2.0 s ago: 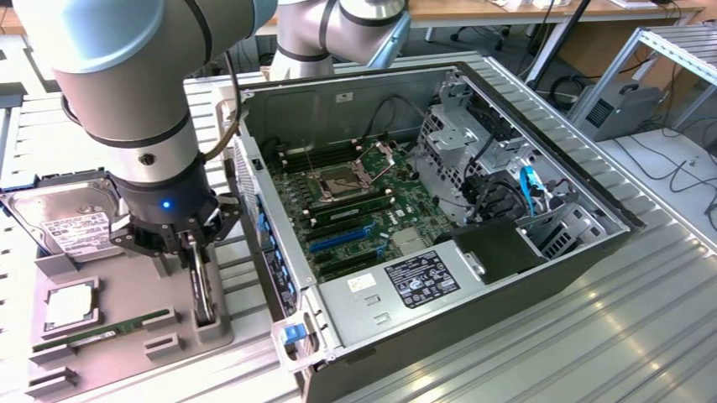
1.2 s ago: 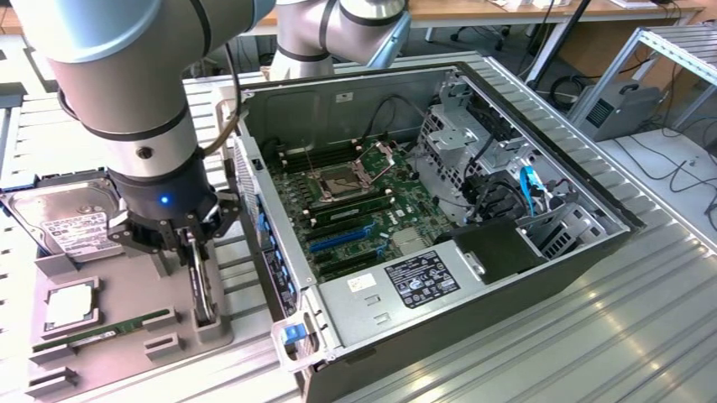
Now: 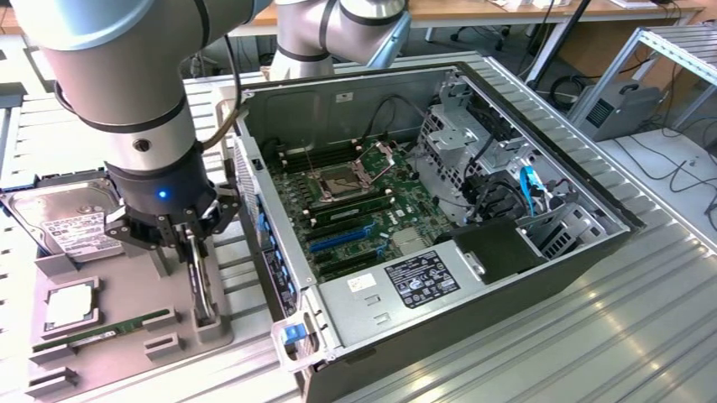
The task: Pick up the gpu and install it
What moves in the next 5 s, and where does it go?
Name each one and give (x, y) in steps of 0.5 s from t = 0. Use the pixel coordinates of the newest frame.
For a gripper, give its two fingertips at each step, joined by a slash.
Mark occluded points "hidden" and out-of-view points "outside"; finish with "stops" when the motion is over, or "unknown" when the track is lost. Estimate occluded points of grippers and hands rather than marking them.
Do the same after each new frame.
graphics card: (195, 260) (194, 258) (194, 257) (193, 255) (192, 254) (192, 252) (192, 251) (191, 249) (191, 248) stops
gripper: (203, 249)/(187, 254) (202, 248)/(187, 252) (202, 246)/(186, 251) (201, 245)/(186, 249) (201, 243)/(185, 247) (200, 241)/(184, 245) (200, 240)/(184, 244) (199, 238)/(183, 242) (199, 237)/(182, 241) stops

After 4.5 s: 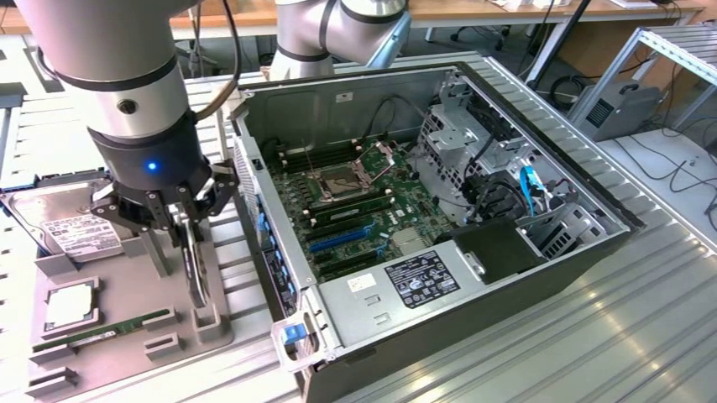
graphics card: (190, 245) (190, 243) (189, 241) (188, 240) (188, 238) (187, 237) (187, 236) (186, 234) stops
gripper: (198, 235)/(182, 239) (197, 233)/(181, 237) (197, 231)/(180, 235) (196, 229)/(179, 233) (196, 227)/(179, 231) (195, 226)/(178, 230) (195, 224)/(178, 229) (194, 223)/(177, 227) stops

